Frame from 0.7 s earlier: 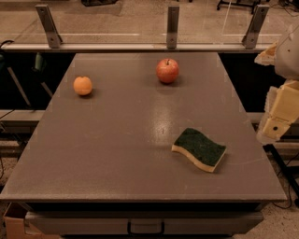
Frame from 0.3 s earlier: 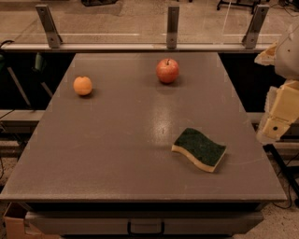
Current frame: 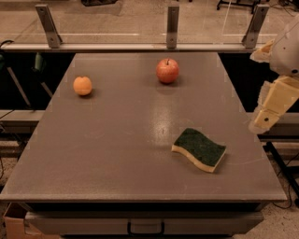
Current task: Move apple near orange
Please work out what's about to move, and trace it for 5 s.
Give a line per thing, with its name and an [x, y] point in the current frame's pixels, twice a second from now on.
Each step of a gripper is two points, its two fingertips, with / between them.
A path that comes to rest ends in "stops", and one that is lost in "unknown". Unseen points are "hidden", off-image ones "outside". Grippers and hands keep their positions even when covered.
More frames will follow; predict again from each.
red apple: [167, 71] [167, 71] [167, 71] [167, 71] [167, 71] [167, 70] [166, 67] [166, 65] [145, 69] [115, 74] [92, 76]
orange: [83, 86] [83, 86] [83, 86] [83, 86] [83, 86] [83, 86] [83, 86] [83, 86] [83, 86] [83, 86] [74, 87]
robot gripper: [254, 129]/[251, 57] [220, 108]/[227, 51] [191, 93]/[204, 49] [169, 85]/[186, 49] [156, 80]/[174, 51] [156, 77]/[167, 58] [156, 74]/[165, 59] [155, 71]/[165, 56] [135, 77]/[144, 60] [105, 83]/[114, 63] [82, 86]/[91, 65]

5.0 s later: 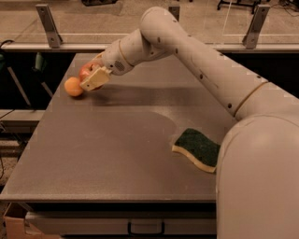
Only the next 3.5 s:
red apple: [92, 76] [93, 76] [91, 77] [91, 78] [95, 79] [97, 80] [96, 81] [94, 82]
orange: [74, 87] [68, 85] [68, 86] [70, 85] [70, 81] [72, 77] [75, 73] [78, 69]
robot gripper: [82, 86]/[91, 65] [83, 86]/[91, 64] [82, 87]/[89, 65] [82, 88]/[88, 66] [87, 90]/[93, 67] [93, 91]/[101, 64] [101, 90]/[115, 56] [109, 89]/[128, 48]

